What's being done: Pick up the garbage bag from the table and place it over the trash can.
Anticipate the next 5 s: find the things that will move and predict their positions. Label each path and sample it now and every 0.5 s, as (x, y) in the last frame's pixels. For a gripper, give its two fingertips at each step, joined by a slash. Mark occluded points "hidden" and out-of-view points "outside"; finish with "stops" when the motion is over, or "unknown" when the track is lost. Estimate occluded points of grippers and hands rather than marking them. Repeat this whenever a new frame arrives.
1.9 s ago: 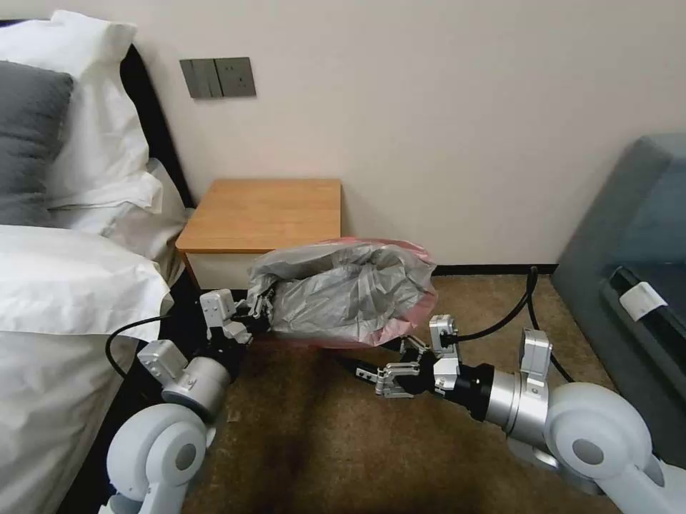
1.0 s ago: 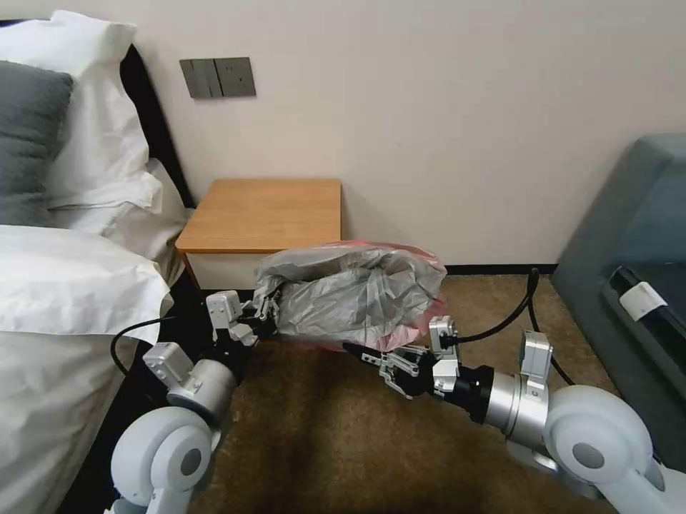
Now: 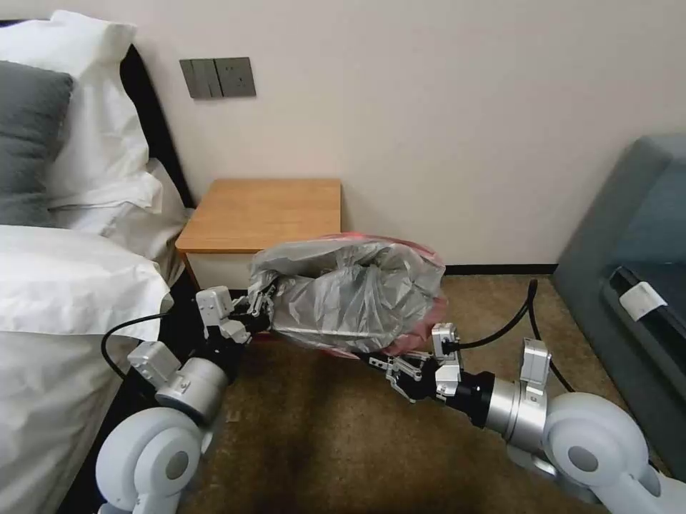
grey garbage bag: (348, 294) (339, 292) (331, 289) (322, 291) (320, 296) (329, 300) (334, 299) (336, 298) (339, 299) (343, 301) (346, 301)
small rectangular trash can: (339, 300) (332, 297) (325, 294) (319, 294) (319, 298) (326, 301) (330, 300) (332, 299) (336, 301) (340, 304) (343, 305)
robot's left gripper: (273, 273)/(276, 272) (267, 270)/(270, 269) (255, 267)/(258, 266) (251, 268)/(254, 267) (252, 277)/(255, 276) (258, 275)/(261, 275) (262, 272)/(265, 272) (264, 273)/(267, 273) (267, 275)/(270, 274) (271, 278)/(274, 277) (276, 277)/(279, 276)
robot's right gripper: (356, 350)/(356, 350) (362, 348)/(362, 348) (366, 344)/(366, 344) (394, 347)/(380, 361) (441, 275)/(405, 310) (446, 263)/(427, 257) (430, 269)/(421, 257) (424, 265)/(418, 257) (421, 264)/(421, 263) (423, 262)/(422, 262) (430, 264)/(430, 264)

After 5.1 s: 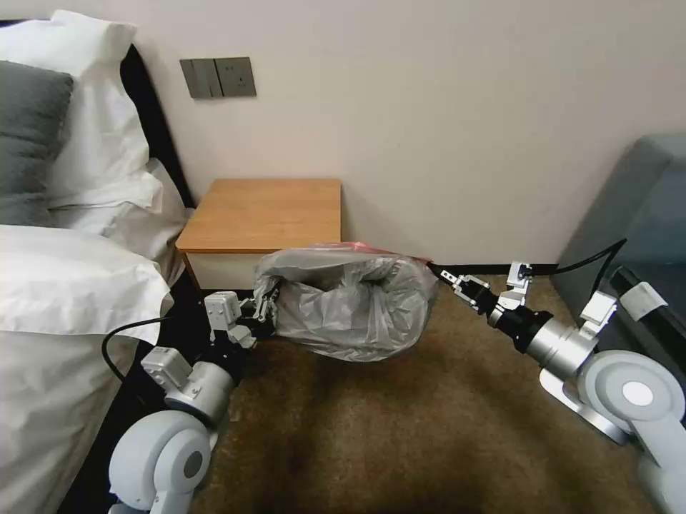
grey garbage bag: (346, 301) (345, 300) (326, 293) (332, 301) (338, 309) (336, 309) (333, 308) (331, 306) (338, 308) (344, 314) (345, 314)
small rectangular trash can: (344, 305) (345, 306) (327, 298) (333, 306) (339, 314) (337, 315) (334, 313) (332, 311) (338, 313) (344, 318) (345, 318)
robot's left gripper: (276, 276)/(279, 276) (280, 276)/(283, 276) (261, 278)/(264, 277) (254, 278)/(257, 277) (277, 286)/(281, 286) (283, 291)/(286, 291) (277, 290)/(280, 290) (270, 284)/(274, 283) (276, 283)/(279, 283) (283, 286)/(287, 286) (285, 287)/(288, 287)
robot's right gripper: (431, 267)/(431, 267) (425, 272)/(424, 272) (430, 282)/(421, 278) (418, 255)/(380, 287) (356, 274)/(336, 313) (322, 308)/(319, 316) (305, 310)/(305, 310) (310, 308)/(310, 308) (324, 312)/(323, 312) (324, 309)/(323, 309) (328, 313)/(328, 313)

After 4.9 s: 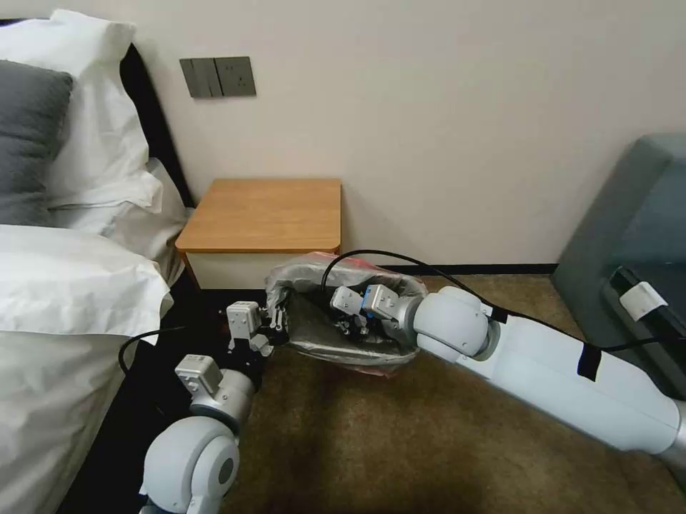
grey garbage bag: (345, 314) (344, 313) (343, 313) (343, 313) (342, 315) (336, 326) (326, 342) (317, 358) (324, 371) (339, 381) (345, 386)
small rectangular trash can: (345, 318) (344, 318) (343, 318) (343, 319) (342, 320) (336, 330) (327, 347) (318, 364) (325, 378) (340, 388) (346, 391)
robot's left gripper: (285, 287)/(288, 287) (285, 288)/(288, 288) (286, 289)/(289, 289) (287, 288)/(290, 288) (284, 291)/(287, 291) (277, 300)/(280, 299) (263, 324)/(266, 323) (253, 340)/(256, 339) (270, 360)/(273, 359) (293, 368)/(296, 367) (293, 374)/(296, 373)
robot's right gripper: (327, 312)/(327, 312) (330, 313)/(330, 314) (328, 312)/(328, 312) (328, 311)/(328, 311) (328, 309)/(328, 309) (337, 302)/(337, 302) (417, 257)/(400, 264) (481, 311)/(431, 319) (487, 319)/(428, 325) (493, 318)/(433, 324) (494, 320)/(435, 325)

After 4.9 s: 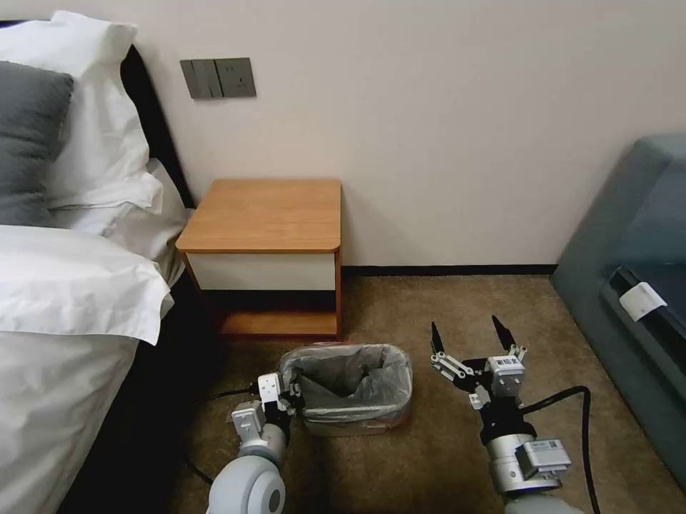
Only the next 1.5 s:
robot's left gripper: (293, 373)/(296, 372) (286, 374)/(303, 370) (268, 372)/(310, 366) (252, 348)/(299, 346)

